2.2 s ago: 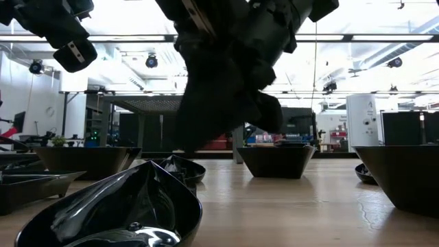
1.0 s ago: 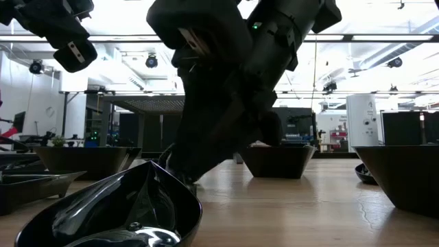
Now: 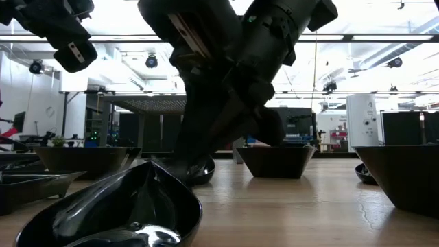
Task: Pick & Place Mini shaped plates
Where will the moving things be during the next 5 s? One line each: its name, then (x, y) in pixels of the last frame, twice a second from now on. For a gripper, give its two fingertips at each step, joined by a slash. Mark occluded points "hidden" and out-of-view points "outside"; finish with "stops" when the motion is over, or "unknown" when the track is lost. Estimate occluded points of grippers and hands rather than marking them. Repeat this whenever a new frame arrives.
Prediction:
black square mini plate: (150, 184) (142, 142) (134, 167) (132, 185) (133, 186) stops
black teardrop mini dish: (111, 213) (120, 216) (123, 218) stops
robot's left gripper: (87, 37)/(87, 37) (86, 37)/(86, 37) (96, 21)/(95, 21) stops
robot's right gripper: (176, 166)/(176, 166) (166, 152)/(166, 152) (153, 120)/(153, 120) (145, 104)/(148, 108) (174, 130)/(198, 148) (172, 130)/(195, 145) (165, 141)/(190, 152) (161, 158)/(178, 165) (172, 164)/(188, 170) (173, 167)/(188, 172) (178, 173)/(192, 178)

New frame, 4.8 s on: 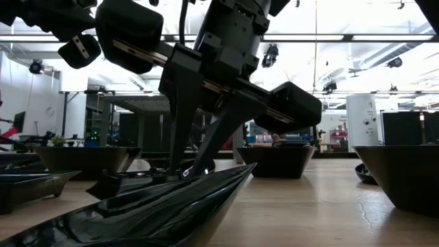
black square mini plate: (135, 187) (136, 186) (126, 172) (117, 130) (122, 80) (141, 39) (152, 18) hidden hidden hidden hidden
black square mini plate: (23, 189) (23, 189) (13, 189) (5, 188) stops
robot's left gripper: (95, 24)/(95, 24) (95, 24)/(95, 24) (95, 24)/(95, 24) (93, 23)/(93, 23) outside outside outside outside outside outside outside
robot's right gripper: (178, 173)/(193, 178) (182, 175)/(183, 175) (173, 166)/(173, 166) (161, 139)/(161, 139) (155, 77)/(155, 77) (169, 46)/(169, 46) (172, 6)/(172, 7) outside outside stops

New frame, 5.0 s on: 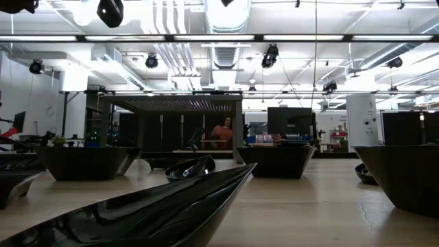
black square mini plate: hidden hidden hidden (128, 4) (118, 21) (114, 32) (112, 31) (120, 25) (136, 16) (147, 9) (159, 2)
robot's left gripper: outside outside outside outside (102, 8)/(102, 8) (97, 20)/(97, 20) (97, 19)/(97, 19) (87, 24)/(87, 24) (120, 14)/(120, 14) (130, 7)/(130, 7) outside
robot's right gripper: outside outside outside/(172, 0) outside outside outside outside outside/(186, 2) outside outside/(188, 4) outside/(188, 2)

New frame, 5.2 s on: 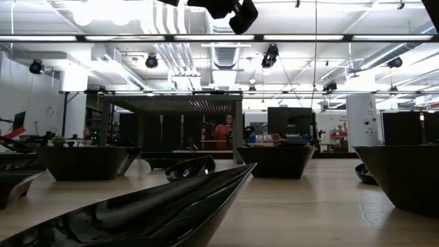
black square mini plate: (165, 0) (166, 0) (167, 0) (169, 0) (170, 0) (170, 0) (171, 0) (170, 0) (169, 7) (184, 33) (210, 54)
robot's right gripper: outside/(188, 1) outside outside outside outside outside outside outside (182, 13)/(182, 13) (195, 36)/(195, 36) (220, 52)/(220, 52)

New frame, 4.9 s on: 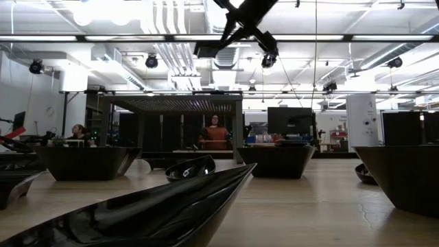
black square mini plate: (207, 49) (220, 73) (221, 81) (220, 86) (220, 87) (221, 89) stops
robot's left gripper: outside outside outside outside outside outside outside outside outside outside (137, 15)/outside
robot's right gripper: (219, 50)/(219, 50) (231, 74)/(231, 74) (234, 82)/(234, 82) (230, 84)/(230, 84) (231, 87)/(231, 87) (231, 89)/(231, 89) (228, 88)/(232, 91) (224, 80)/(230, 87) (212, 59)/(217, 65) (194, 24)/(198, 31) outside

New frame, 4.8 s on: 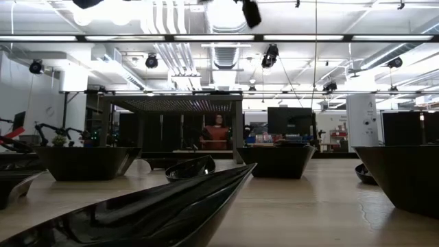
black square mini plate: (163, 163) (163, 163) (163, 163) (163, 163) (163, 163) (164, 163) (167, 162) (185, 111) (193, 39) (200, 5) hidden
robot's left gripper: (131, 1)/outside (144, 44)/(154, 30) (136, 108)/(151, 99) (133, 147)/(149, 141) (146, 162)/(162, 156) (149, 164)/(157, 161) (154, 161)/(155, 161) (175, 106)/(175, 106) (185, 38)/(185, 38) outside outside

